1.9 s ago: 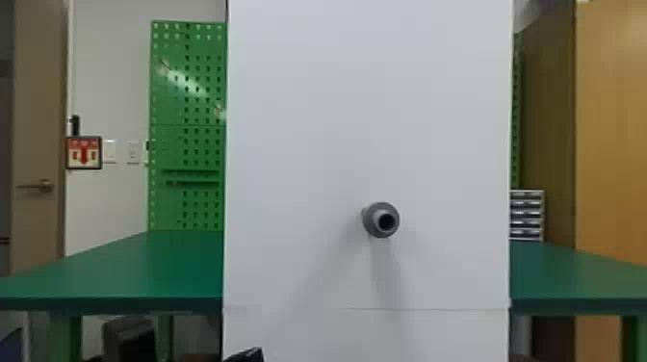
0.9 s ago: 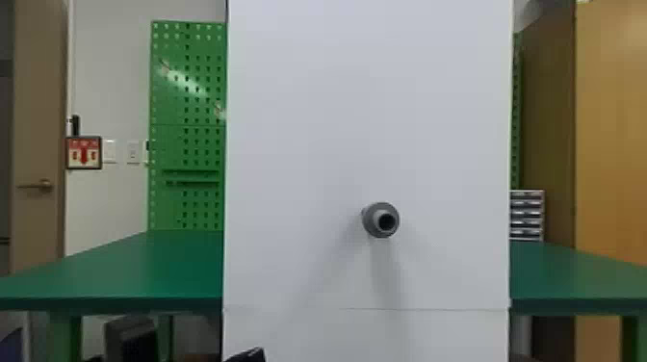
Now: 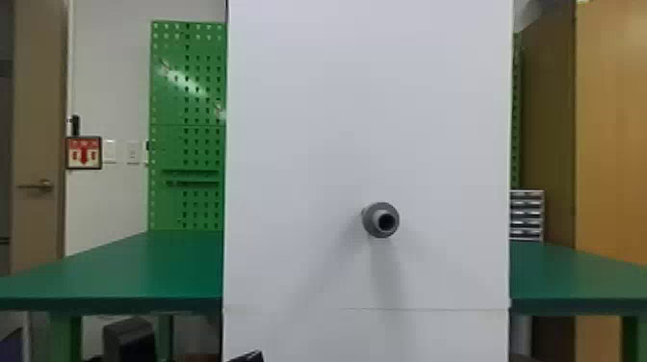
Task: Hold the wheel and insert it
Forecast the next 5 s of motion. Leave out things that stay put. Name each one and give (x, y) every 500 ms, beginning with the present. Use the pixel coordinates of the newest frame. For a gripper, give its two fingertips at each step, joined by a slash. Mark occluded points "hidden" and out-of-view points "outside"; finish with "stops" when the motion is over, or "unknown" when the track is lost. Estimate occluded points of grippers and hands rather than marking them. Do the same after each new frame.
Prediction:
gray five-spoke wheel: hidden hidden (399, 360) (399, 359) (400, 333) (402, 282) (402, 258) (411, 232) (411, 226) stops
robot's left gripper: (271, 349)/outside (271, 348)/outside (271, 347)/outside (272, 347)/outside (272, 347)/outside (276, 348)/outside (281, 350)/outside (287, 351)/outside (292, 352)/outside stops
robot's right gripper: outside outside outside outside (476, 314)/(484, 313) (479, 263)/(487, 262) (481, 243)/(489, 242) (491, 219)/(499, 219) (490, 212)/(498, 211) stops

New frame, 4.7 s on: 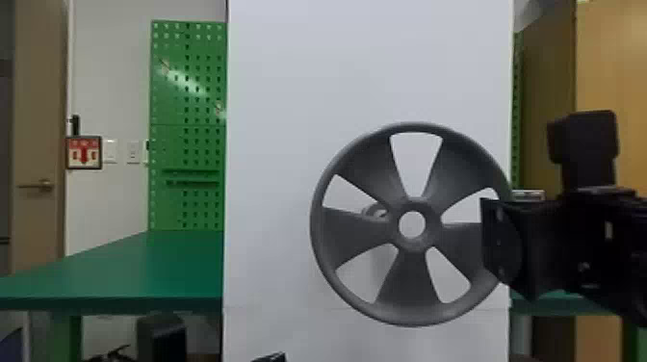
gray five-spoke wheel: (411, 224) (403, 226) (393, 227) (388, 227) stops
robot's right gripper: (490, 210)/(499, 209) (483, 212)/(491, 211) (471, 212)/(479, 211) (464, 210)/(472, 209) (463, 210)/(471, 209) (463, 210)/(471, 210) (460, 211)/(467, 210) (459, 212)/(466, 211) stops

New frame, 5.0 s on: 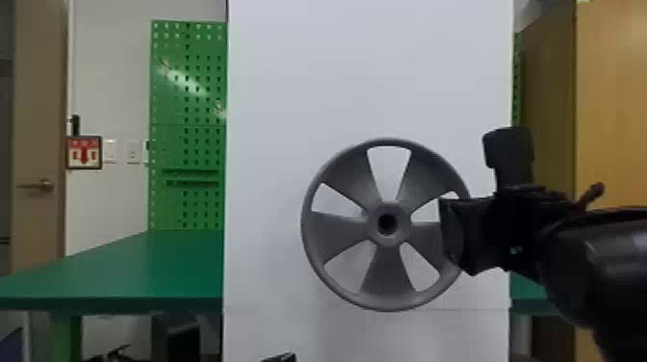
robot's right gripper: (455, 210)/(461, 210) (456, 213)/(463, 212) (454, 211)/(461, 210) (457, 211)/(463, 210) (449, 211)/(456, 210) (449, 210)/(456, 210) (450, 213)/(456, 213) (452, 214)/(458, 213) (448, 214)/(459, 213) (433, 215)/(478, 213) (427, 217)/(484, 215)

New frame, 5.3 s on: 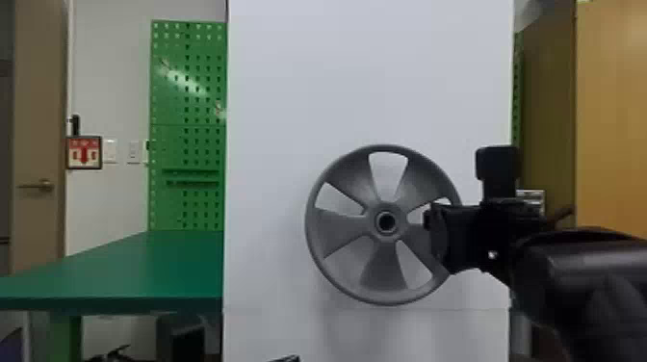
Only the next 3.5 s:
robot's left gripper: (307, 354)/outside (303, 356)/outside (299, 355)/outside (294, 353)/outside (295, 350)/outside (292, 349)/outside (289, 350)/outside (285, 350)/outside
robot's right gripper: (426, 216)/(483, 214) (420, 210)/(480, 207) (419, 223)/(484, 221) (424, 267)/(493, 266) (437, 327)/(507, 326) outside outside outside

